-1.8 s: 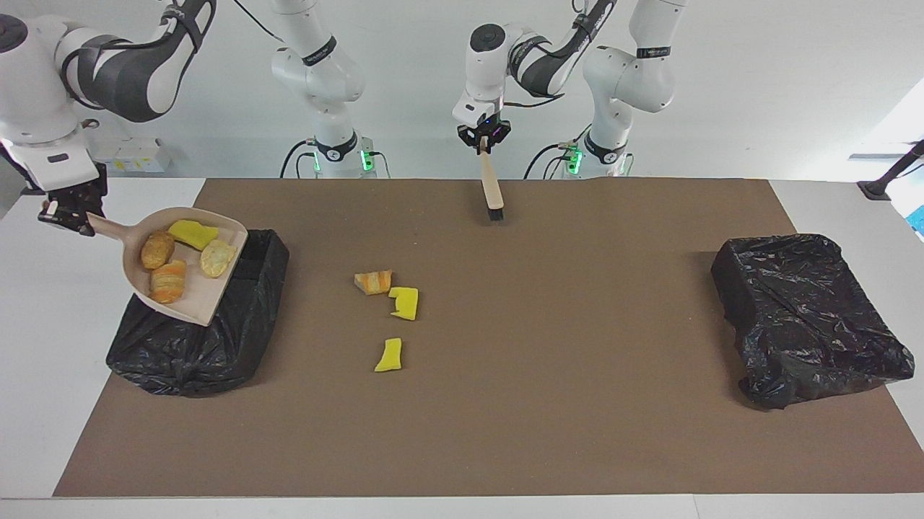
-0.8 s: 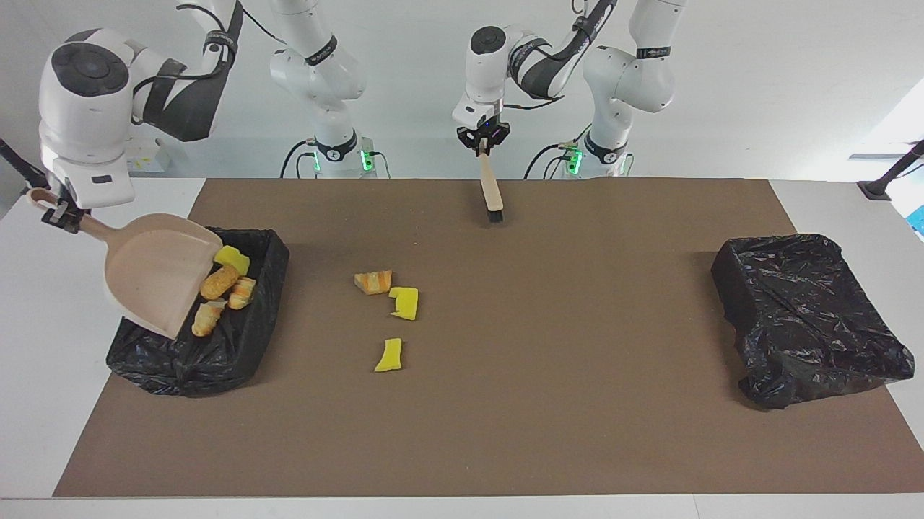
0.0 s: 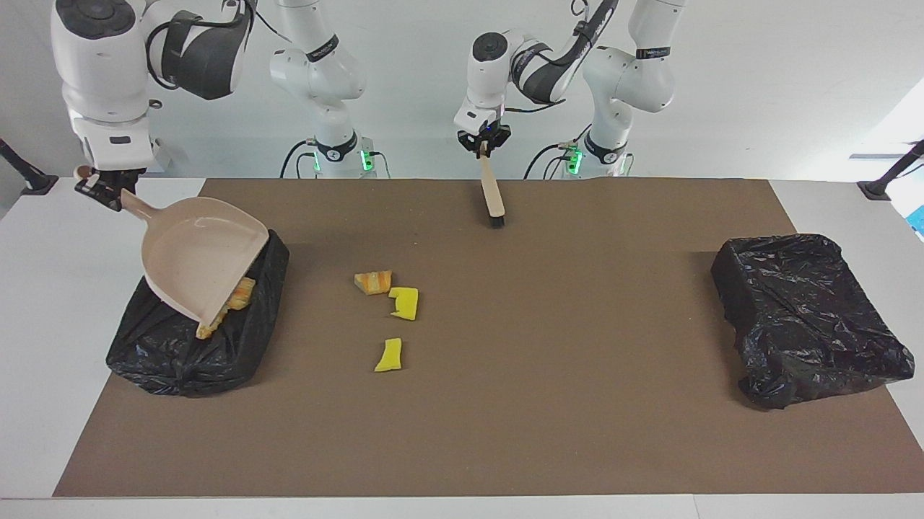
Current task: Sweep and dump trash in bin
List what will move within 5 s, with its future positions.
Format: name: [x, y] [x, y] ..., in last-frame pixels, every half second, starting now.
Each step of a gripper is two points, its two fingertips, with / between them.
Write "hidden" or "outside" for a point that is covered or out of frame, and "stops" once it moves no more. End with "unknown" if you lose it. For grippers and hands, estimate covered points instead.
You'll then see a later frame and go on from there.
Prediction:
beige dustpan: [199, 255] [231, 266] [273, 276] [349, 289] [375, 292] [487, 314] [501, 320] stops
robot's left gripper: [476, 157]/[485, 155] [475, 157]/[486, 155] [468, 158]/[495, 154] [479, 158]/[512, 152] [519, 166]/[556, 163] [569, 182]/[611, 183] [608, 200]/[653, 202] [640, 201]/[686, 201] [653, 189]/[700, 189] [672, 184]/[720, 184] [690, 173]/[739, 175]
robot's right gripper: [112, 206]/[124, 194] [179, 206]/[195, 198] [263, 208]/[280, 203] [337, 216]/[354, 214] [419, 230]/[434, 229] [469, 252]/[483, 251] [478, 261]/[501, 260] [464, 227]/[504, 226] [449, 178]/[486, 175] [454, 149]/[487, 143] [455, 148]/[487, 142]

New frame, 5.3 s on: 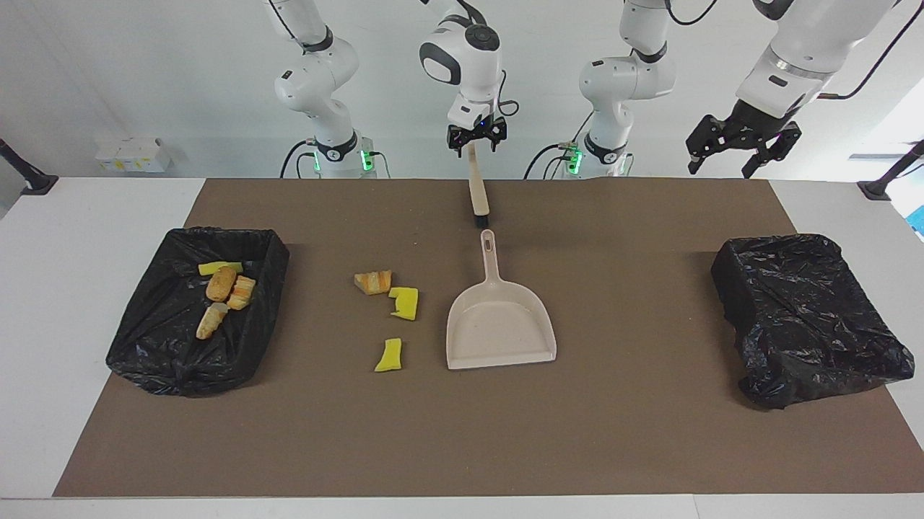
beige hand brush with black bristles: [478, 186] [478, 186] [478, 186] [474, 186] [454, 190] [408, 205] [371, 225] [331, 263] [332, 280] stops
robot's left gripper: [697, 170]/[747, 173] [704, 173]/[756, 178] [689, 172]/[741, 177] [666, 178]/[718, 184] [620, 192]/[670, 198] [561, 216]/[607, 218] [523, 227]/[565, 227] [493, 242]/[531, 243] [479, 247]/[515, 249] [478, 260]/[512, 261] [484, 267]/[504, 267]
robot's right gripper: [463, 157]/[494, 152] [469, 166]/[490, 164] [466, 165]/[483, 164] [468, 164]/[477, 164] [454, 161]/[463, 162] [409, 173]/[419, 174] [360, 199]/[370, 201] [325, 228]/[336, 228] [326, 248]/[336, 247] [317, 251]/[328, 249] [318, 249]/[328, 247]

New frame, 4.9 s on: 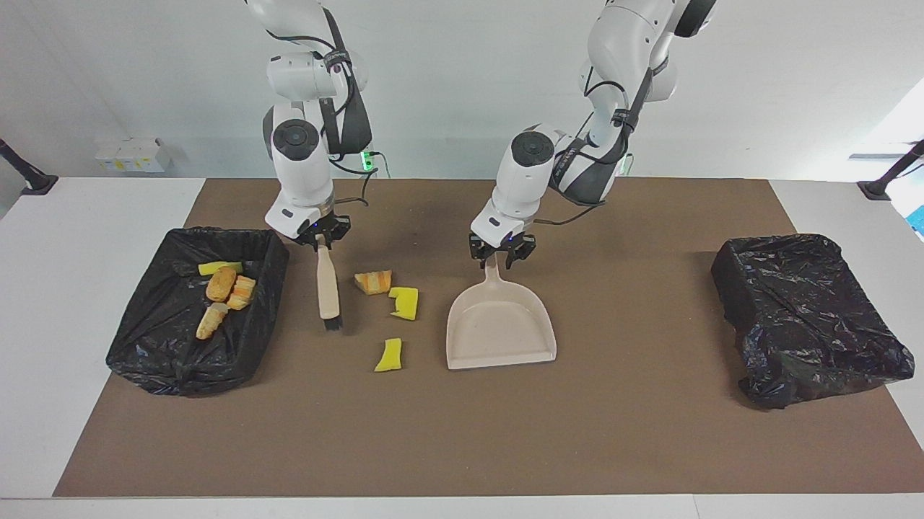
beige dustpan: [500, 319] [494, 321] [486, 322] [487, 308] [492, 291] [493, 281] stops
beige hand brush with black bristles: [328, 283] [328, 280] [334, 276] [352, 275] [372, 273] [398, 272] [409, 272] [387, 282] [353, 313] [374, 323] [414, 310]
orange striped croissant piece: [372, 283] [372, 283] [372, 283] [380, 283] [397, 285] [422, 286] [434, 290] stops
notched yellow sponge piece: [404, 301] [404, 301] [404, 301] [406, 303] [411, 309] [417, 313] [423, 318] [414, 322] [409, 323] [413, 321] [431, 314]
yellow sponge piece with green backing: [390, 355] [390, 355] [390, 355] [390, 355] [390, 355] [390, 355] [390, 355] [390, 355] [390, 355] [400, 356] [439, 342]
robot's left gripper: [482, 266]/[506, 267] [489, 269]/[502, 270] [506, 270]/[518, 275] [532, 259]/[541, 268] [540, 248]/[547, 258] stops
robot's right gripper: [318, 249]/[328, 247] [318, 248]/[328, 246] [325, 243]/[335, 242] [347, 240]/[357, 239] [375, 238]/[385, 239] [400, 238]/[410, 239] [418, 235]/[428, 236] [368, 253]/[379, 253] [342, 278]/[353, 276] [359, 291]/[370, 289] [395, 276]/[405, 273]

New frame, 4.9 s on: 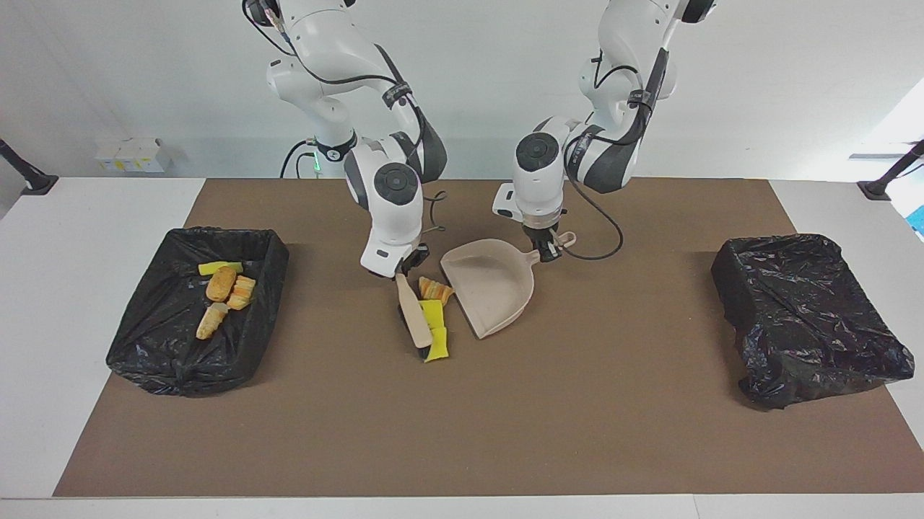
beige dustpan: [494, 283] [494, 283] [494, 283] [495, 281] [521, 281] [579, 277] [652, 271] [745, 269] [798, 273] [872, 278] [893, 278]
beige hand brush with black bristles: [413, 311] [425, 300] [441, 275] [433, 254] [420, 242] [417, 236] [426, 229] [460, 222] [478, 223] [487, 223] [487, 223]
orange striped croissant piece: [435, 291] [443, 286] [478, 270] [490, 264] [518, 265] [575, 261] [646, 254] [736, 252] [786, 256] [851, 260] [861, 264]
notched yellow sponge piece: [430, 314] [447, 310] [487, 298] [498, 294] [520, 296] [576, 295] [649, 290] [745, 287] [803, 290] [877, 291] [890, 291]
yellow sponge piece with green backing: [437, 343] [455, 329] [493, 295] [504, 285] [527, 288] [584, 285] [659, 280] [759, 275] [817, 276] [886, 277] [900, 278]
robot's left gripper: [538, 251]/[544, 260] [538, 251]/[544, 260] [538, 251]/[544, 261] [541, 256]/[546, 266] [570, 267]/[572, 278] [624, 268]/[625, 280] [725, 264]/[727, 276] [822, 253]/[828, 266] [910, 246]/[922, 258] outside outside
robot's right gripper: [391, 280]/[400, 277] [442, 253]/[451, 249] [436, 243]/[446, 239] [417, 219]/[427, 215] [400, 202]/[410, 199] [399, 202]/[409, 199] [410, 193]/[420, 190] [453, 188]/[463, 187] [475, 198]/[484, 198] [473, 198]/[488, 197] [457, 191]/[493, 190]

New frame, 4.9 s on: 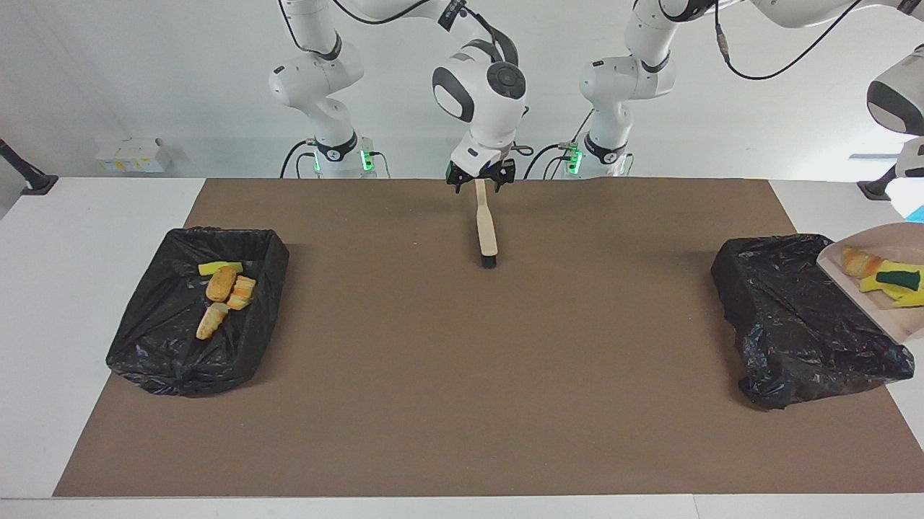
beige dustpan: [891, 278] [904, 276] [902, 259] [894, 247] [871, 251] [823, 257] [737, 261] [642, 281] [591, 291] [539, 307] [505, 327]
orange striped croissant piece: [861, 264] [863, 265] [799, 280] [762, 285] [761, 285] [761, 285] hidden [761, 285] stops
notched yellow sponge piece: [889, 291] [895, 290] [848, 305] [819, 306] stops
yellow sponge piece with green backing: [899, 278] [905, 280] [846, 322] [831, 337] stops
robot's left gripper: outside outside outside outside outside [845, 202]/[859, 213] [760, 207]/[773, 216] [670, 224]/[684, 231] [584, 237]/[598, 241] [531, 251]/[544, 253] [502, 274]/[516, 275]
robot's right gripper: [461, 191]/[496, 190] [418, 184]/[459, 180] [340, 194]/[387, 184] [247, 198]/[300, 191] [217, 193]/[271, 193] [211, 189]/[262, 191] [217, 188]/[268, 189] [212, 200]/[264, 200] stops

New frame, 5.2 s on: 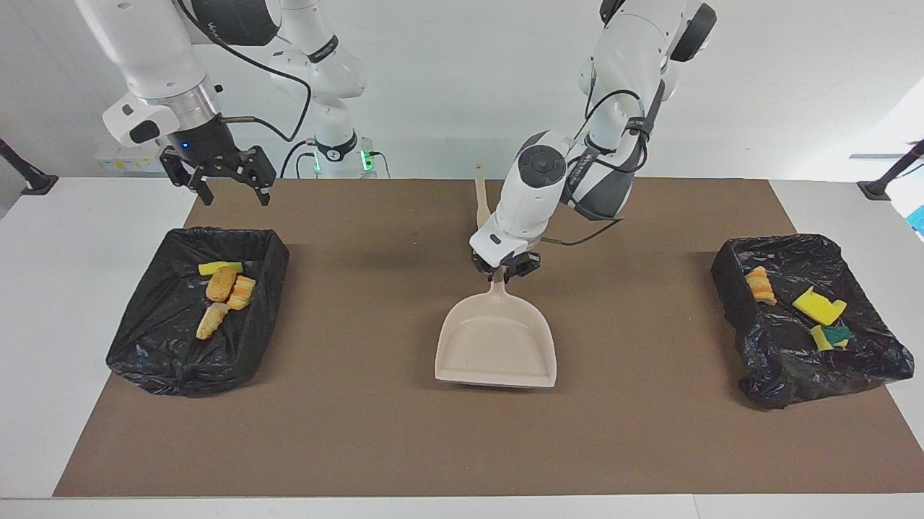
beige dustpan: [495, 336] [492, 347] [495, 358] [503, 364] stops
robot's left gripper: [489, 280]/[502, 281] [488, 302]/[501, 303] [494, 307]/[507, 307] [494, 307]/[508, 307] [488, 306]/[514, 307] [499, 302]/[542, 302] [542, 267]/[589, 270] [584, 198]/[634, 198] [638, 160]/[690, 159] [641, 150]/[690, 152] [647, 154]/[696, 156]

